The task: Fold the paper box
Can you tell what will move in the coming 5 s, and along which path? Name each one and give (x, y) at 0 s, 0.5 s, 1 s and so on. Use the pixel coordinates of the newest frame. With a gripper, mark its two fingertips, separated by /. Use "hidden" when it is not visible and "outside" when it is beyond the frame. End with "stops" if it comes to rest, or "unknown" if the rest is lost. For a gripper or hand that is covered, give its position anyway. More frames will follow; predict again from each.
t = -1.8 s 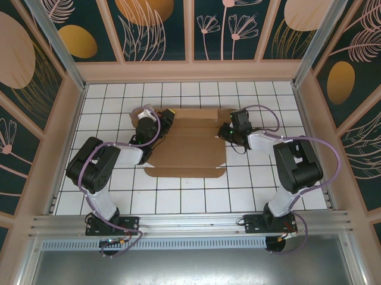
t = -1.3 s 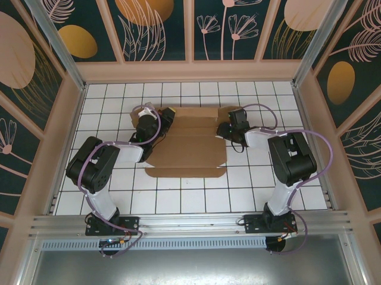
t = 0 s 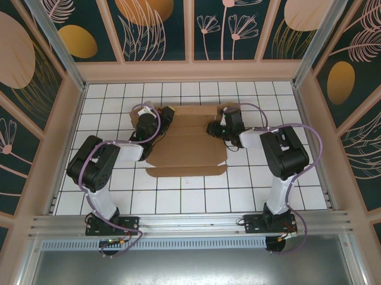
robot's right gripper: (208, 128)/(213, 130) (205, 128)/(211, 129) (208, 130)/(214, 132) (238, 110)/(245, 113) (251, 107)/(256, 110) (240, 112)/(245, 113) (234, 117)/(239, 114) (225, 119)/(230, 114) (221, 119)/(226, 112) (220, 128)/(226, 119) (220, 128)/(226, 119)

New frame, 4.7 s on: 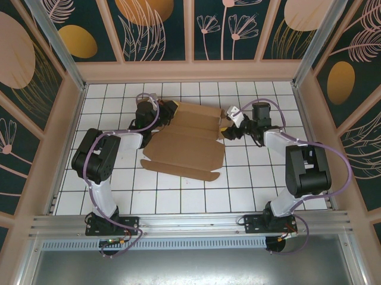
brown cardboard box: (185, 140) (184, 140) (183, 140) (183, 139) (183, 138) (183, 134) (182, 131) (183, 133) (183, 133) (185, 135) (188, 138)
robot's left gripper: (178, 105)/(178, 105) (179, 104)/(179, 104) (178, 103)/(178, 103) (178, 104)/(178, 103) (177, 104)/(177, 104) (174, 103)/(174, 102) (171, 101)/(171, 101) (173, 102)/(173, 102) stops
robot's right gripper: (221, 129)/(227, 119) (217, 131)/(222, 122) (214, 131)/(221, 122) (215, 127)/(223, 121) (214, 124)/(221, 119) (215, 115)/(220, 113) (214, 109)/(215, 109) (212, 118)/(228, 116) (215, 112)/(228, 109) (212, 119)/(222, 117) (217, 115)/(218, 115)

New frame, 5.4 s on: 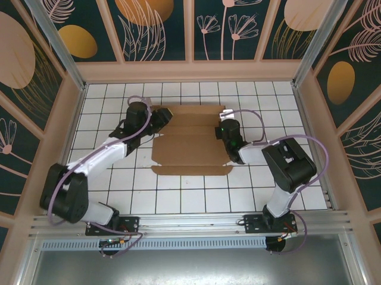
brown cardboard box: (190, 140) (193, 144) (194, 146) (194, 147) (194, 146) (194, 147) (195, 145) (195, 145) stops
robot's left gripper: (167, 117)/(171, 113) (146, 115)/(155, 110) (160, 116)/(166, 111) (164, 123)/(168, 118) (169, 118)/(169, 117) (168, 120)/(169, 118) (162, 126)/(162, 126) (160, 130)/(161, 129) (154, 133)/(160, 131) (159, 130)/(165, 127) (167, 127)/(171, 124)
robot's right gripper: (224, 121)/(225, 121) (229, 127)/(230, 127) stops

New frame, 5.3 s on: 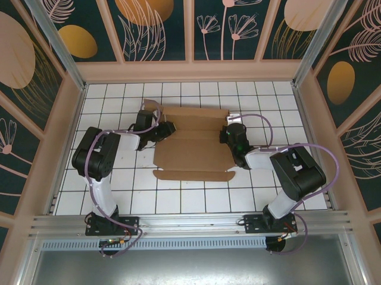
brown cardboard box: (193, 142) (194, 143) (193, 144) (193, 142) (194, 143) (195, 145) (198, 147) (199, 148) (197, 146) stops
robot's left gripper: (170, 131)/(175, 128) (159, 127)/(165, 124) (123, 114)/(128, 111) (135, 121)/(141, 118) (149, 127)/(156, 125) (153, 128)/(160, 127) (157, 130)/(165, 131) (157, 130)/(166, 131) (161, 134)/(167, 135) (160, 132)/(166, 134) (142, 119)/(144, 119)

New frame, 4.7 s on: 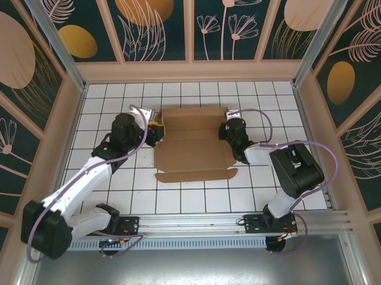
brown cardboard box: (195, 144) (194, 144) (195, 144) (193, 143) (191, 142) stops
robot's left gripper: (157, 124)/(163, 126) (141, 127)/(144, 127) (152, 132)/(162, 133) (157, 126)/(168, 128) (155, 120)/(164, 121) (155, 117)/(156, 118) (152, 118)/(160, 118) (148, 123)/(160, 122) (143, 121)/(154, 120) (129, 118)/(136, 116) (148, 123)/(156, 122)

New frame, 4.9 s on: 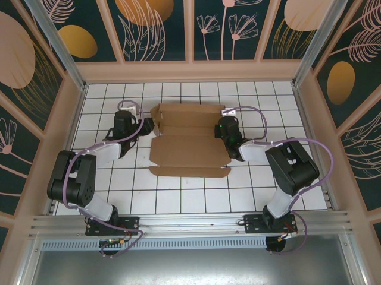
robot's left gripper: (144, 122)/(151, 121) (153, 122)/(160, 121) (158, 120)/(166, 121) (158, 115)/(159, 115) (156, 113)/(157, 113) (156, 113)/(157, 113) (156, 118)/(157, 118) (156, 117)/(158, 117) (150, 118)/(163, 115) (149, 121)/(162, 117) (130, 107)/(145, 102)
robot's right gripper: (223, 122)/(224, 122) (222, 122)/(223, 122) (222, 122)/(223, 122) (221, 121)/(222, 121) (219, 123)/(220, 123) (217, 125)/(218, 125) (219, 126)/(220, 126) (219, 124)/(220, 124) (217, 122)/(225, 123) (215, 115)/(230, 115) (202, 110)/(202, 110)

